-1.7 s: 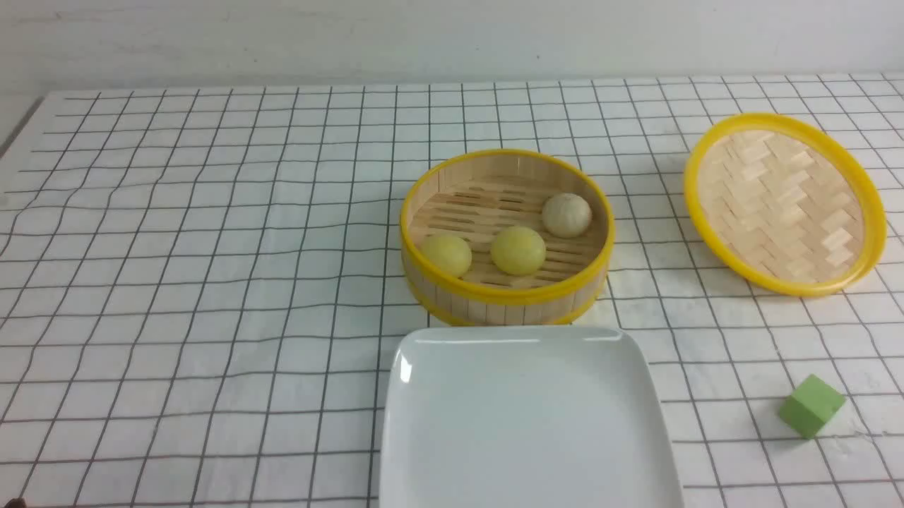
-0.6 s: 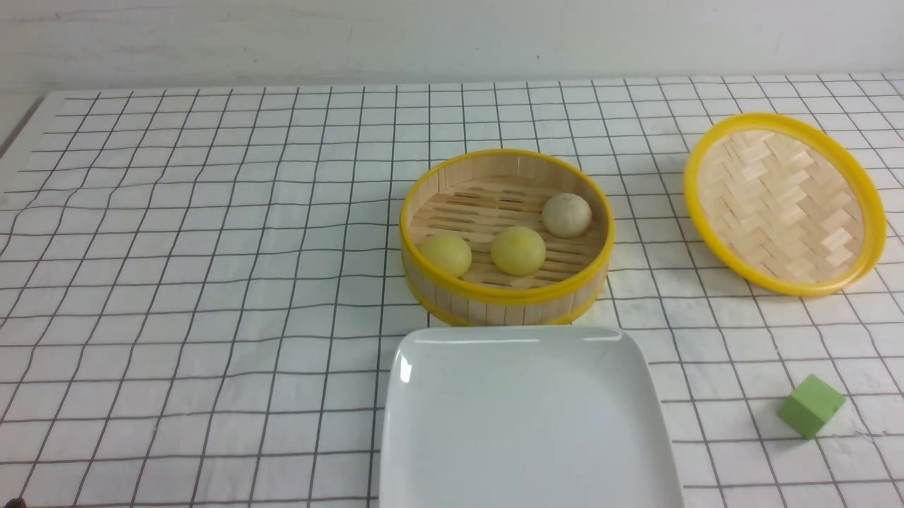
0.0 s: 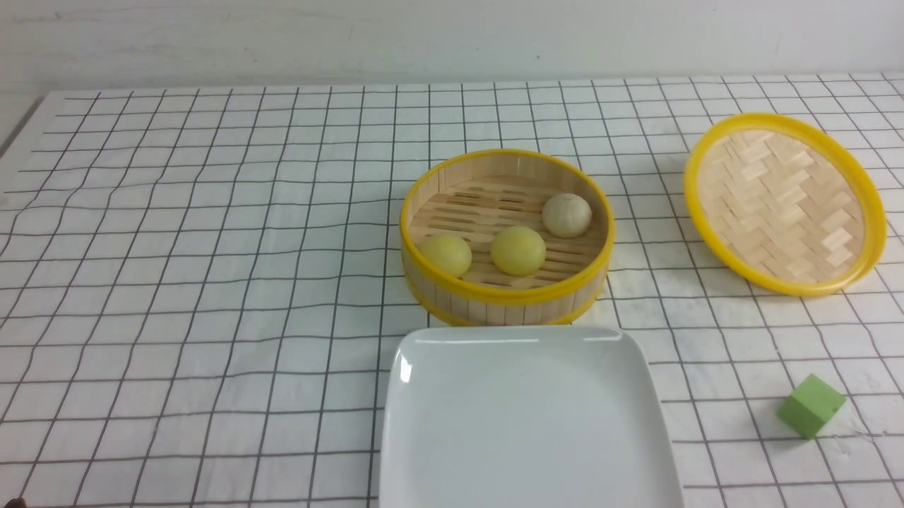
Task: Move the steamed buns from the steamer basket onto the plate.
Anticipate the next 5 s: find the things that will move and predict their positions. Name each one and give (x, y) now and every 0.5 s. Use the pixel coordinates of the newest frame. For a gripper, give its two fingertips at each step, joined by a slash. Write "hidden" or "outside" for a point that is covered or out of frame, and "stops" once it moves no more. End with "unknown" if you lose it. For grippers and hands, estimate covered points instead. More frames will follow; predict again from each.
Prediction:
robot's left gripper: outside outside outside outside outside outside outside (6, 303)/(42, 294) (96, 257)/(132, 252) (57, 233)/(94, 224) (93, 245)/(128, 238)
robot's right gripper: outside outside outside outside outside outside outside outside (841, 247)/(887, 215) (761, 148)/(798, 128) (683, 159)/(710, 138)

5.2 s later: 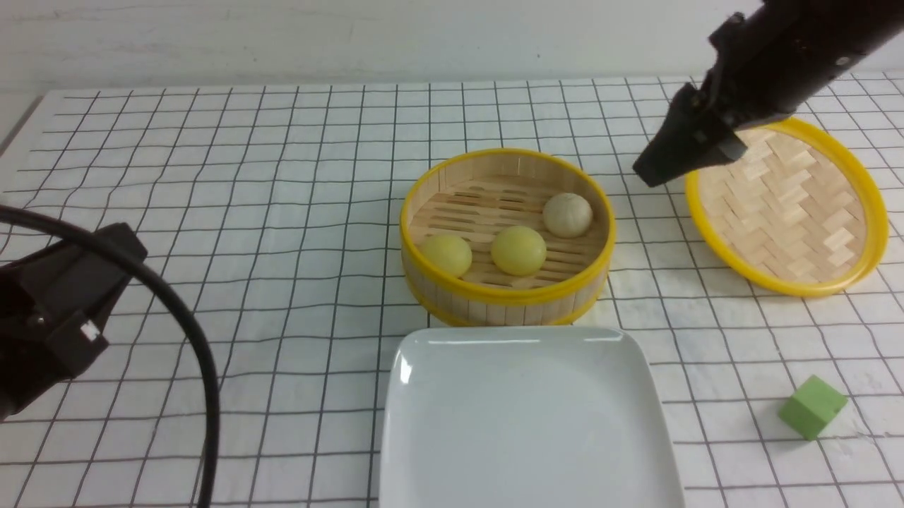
white steamed bun: (566, 214) (566, 214) (566, 214) (566, 214) (566, 212) (580, 109) (616, 82) (643, 260) (631, 369) (610, 378) (600, 402)
robot's right gripper: (640, 171)/(670, 143) (583, 189)/(615, 166) (558, 212)/(584, 192) (556, 210)/(581, 187) (562, 216)/(572, 205) (577, 128)/(578, 127) (611, 36)/(613, 36) (635, 283)/(637, 282) (624, 363)/(626, 362) (606, 376)/(608, 374) (587, 376)/(618, 351)

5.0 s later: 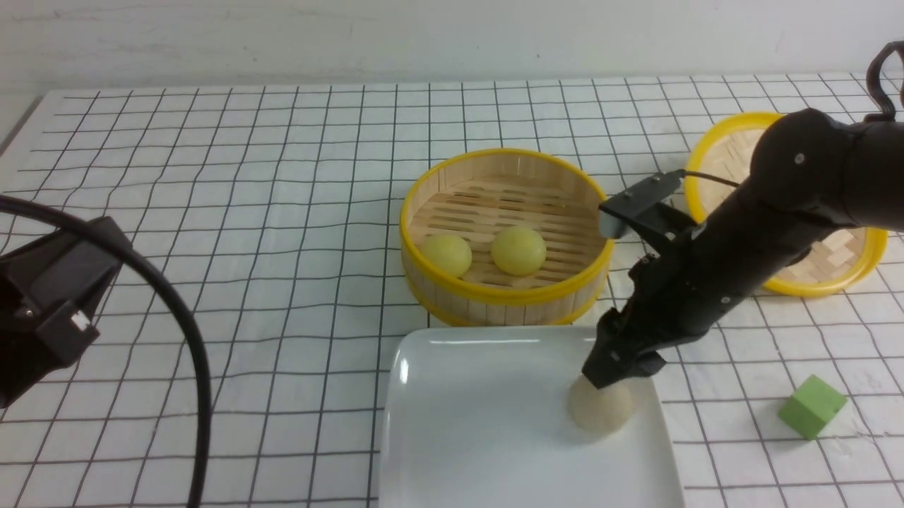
yellow steamed bun: (518, 250) (518, 250) (518, 250) (518, 250) (516, 250) (522, 207) (569, 191) (596, 283) (575, 350) (542, 368) (522, 381)
robot's right gripper: (587, 376)/(618, 351) (561, 236)/(597, 207) (526, 233)/(560, 208) (508, 241)/(541, 219) (517, 242)/(524, 237) (514, 223)/(514, 223) (575, 135)/(575, 135) (584, 221)/(585, 220) (551, 377)/(552, 377) (521, 346)/(521, 345) (516, 369)/(517, 368)

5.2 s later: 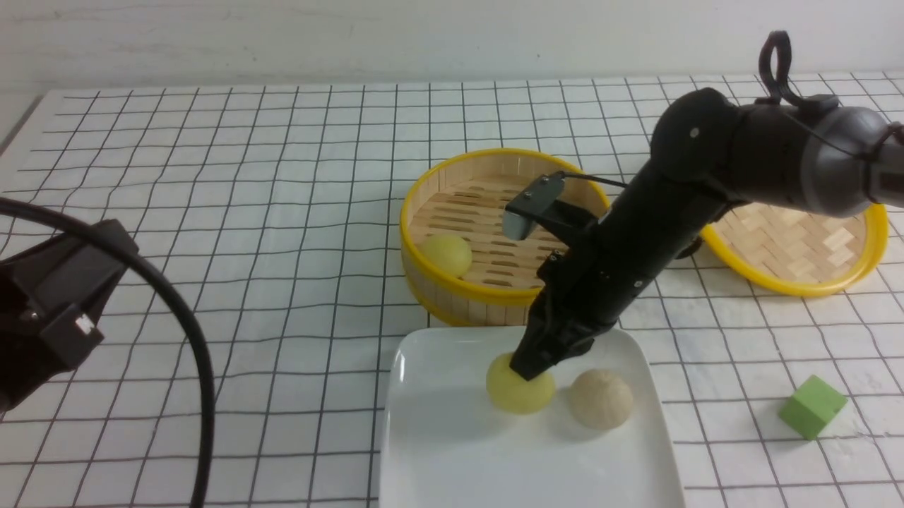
robot's right gripper: (515, 368)/(516, 367) (518, 374)/(520, 370) (505, 372)/(527, 338) (554, 188)/(587, 144) (782, 113)/(849, 65) (827, 169)/(894, 122) (780, 15)/outside outside outside outside outside

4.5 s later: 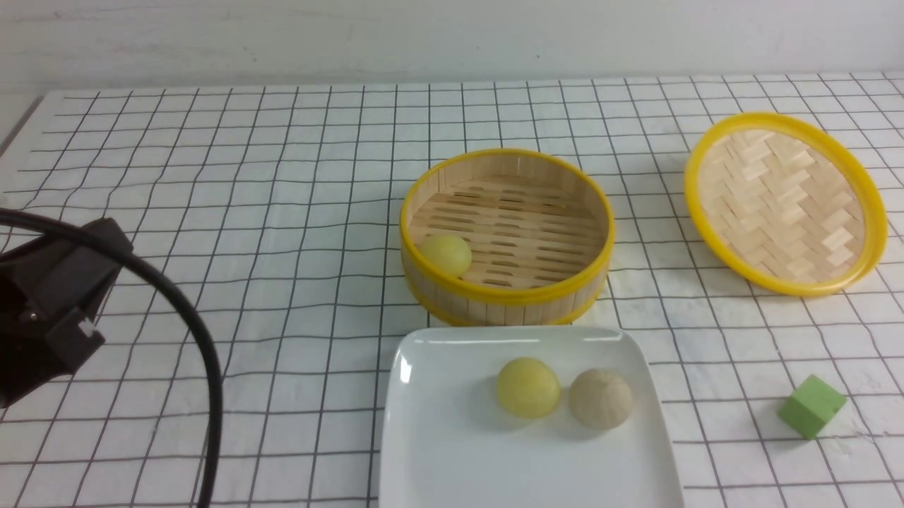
robot's left gripper: (78, 239)/(115, 234) (78, 239)/(115, 234) (78, 239)/(115, 234) (140, 258)/(176, 258) (286, 155)/(310, 148) (388, 168)/(412, 172) (391, 223)/(415, 231) (398, 180)/(422, 186) (427, 183)/(449, 187) (311, 111)/(338, 112) (74, 128)/(106, 136)

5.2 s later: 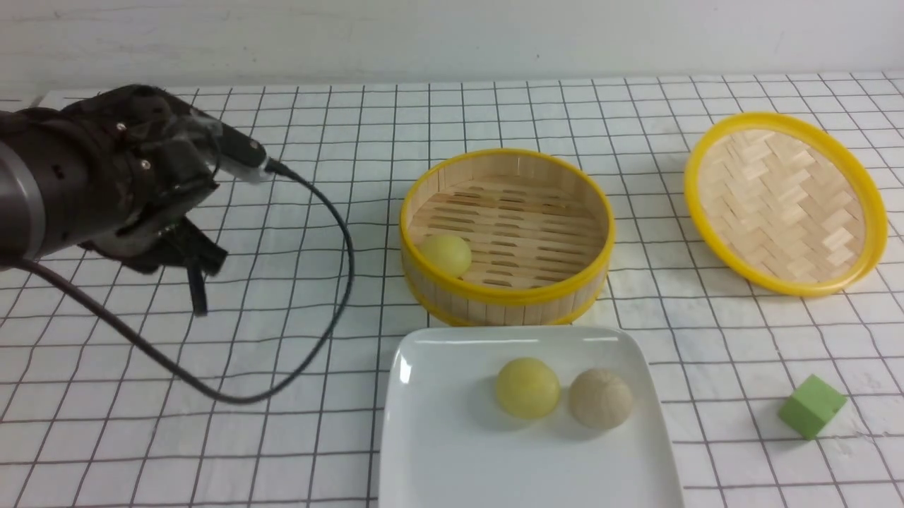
yellow steamed bun: (445, 255) (445, 255) (445, 255) (445, 255) (445, 255) (445, 255) (445, 255) (445, 255) (444, 254) (441, 238) (421, 203)
robot's left gripper: (111, 229)/(137, 241) (294, 205)/(317, 213) (341, 199)/(375, 207) (378, 215)/(418, 223) (410, 188)/(447, 195) (440, 242)/(471, 260) (424, 219)/(455, 238) (432, 231)/(464, 248) (436, 232)/(461, 246) (445, 239)/(447, 240) (433, 149)/(435, 150)

